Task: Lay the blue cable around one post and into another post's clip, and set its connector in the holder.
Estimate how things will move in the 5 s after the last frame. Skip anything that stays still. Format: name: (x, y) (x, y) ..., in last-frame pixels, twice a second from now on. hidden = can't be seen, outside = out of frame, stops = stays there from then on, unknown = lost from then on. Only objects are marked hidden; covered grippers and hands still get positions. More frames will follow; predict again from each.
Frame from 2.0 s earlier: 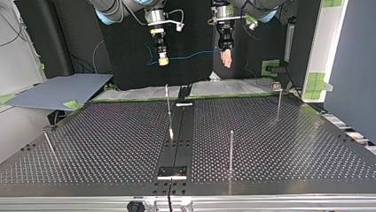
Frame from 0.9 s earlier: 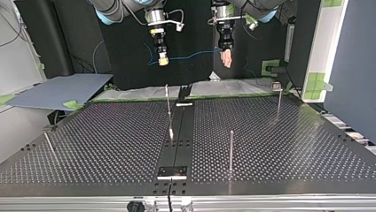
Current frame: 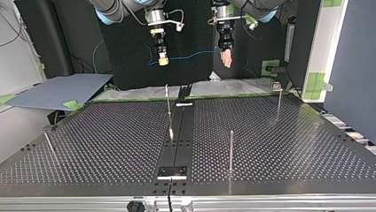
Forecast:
blue cable: (206, 52) (206, 52) (206, 52) (206, 52) (206, 52) (205, 51) (205, 51) (203, 46) (201, 40) (201, 43) (201, 53)
robot's left gripper: (226, 57) (226, 57) (226, 57) (226, 57) (226, 57) (225, 57) (225, 57) (222, 51) (216, 43) (219, 45) (217, 57)
robot's right gripper: (164, 61) (164, 61) (164, 61) (164, 61) (164, 61) (164, 61) (164, 61) (166, 58) (165, 53) (163, 52) (162, 66)

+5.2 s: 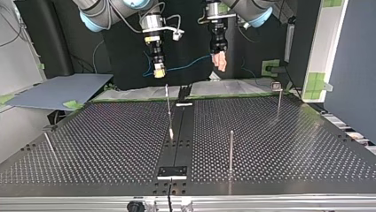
blue cable: (201, 58) (202, 70) (206, 84) (210, 98) (214, 112) (217, 124) (223, 137) (224, 145) (221, 147) (217, 149) (213, 150)
robot's left gripper: (219, 60) (224, 72) (238, 93) (256, 109) (259, 125) (256, 138) (274, 158) (267, 159) (262, 160) (252, 154) (248, 150)
robot's right gripper: (160, 72) (161, 84) (160, 95) (160, 104) (160, 115) (165, 123) (166, 132) (158, 152) (157, 166) (153, 160) (144, 153)

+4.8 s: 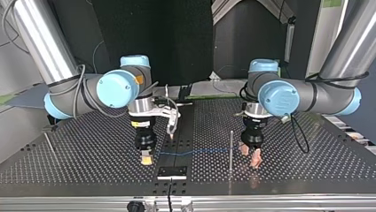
blue cable: (215, 150) (211, 151) (207, 150) (206, 144) (206, 138) (205, 135) (203, 130) (202, 121) stops
robot's right gripper: (149, 155) (137, 149) (128, 139) (129, 118) (135, 97) (136, 79) (137, 61) (133, 43) (128, 45) (126, 67) (126, 80)

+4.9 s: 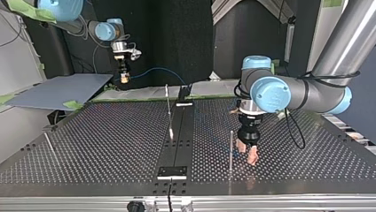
robot's left gripper: (247, 149) (246, 148) (243, 144) (247, 142) (266, 133) (271, 137) (267, 140) (241, 124) (239, 115) (249, 116) (255, 117)

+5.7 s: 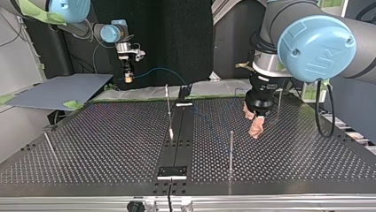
robot's left gripper: (254, 117) (253, 116) (250, 109) (227, 94) (212, 76) (200, 55) (195, 35) (187, 47) (173, 57) (166, 59) (168, 60)
robot's right gripper: (130, 79) (130, 79) (130, 78) (131, 78) (134, 77) (135, 76) (134, 77) (134, 80) (133, 83) (135, 85) (136, 85)

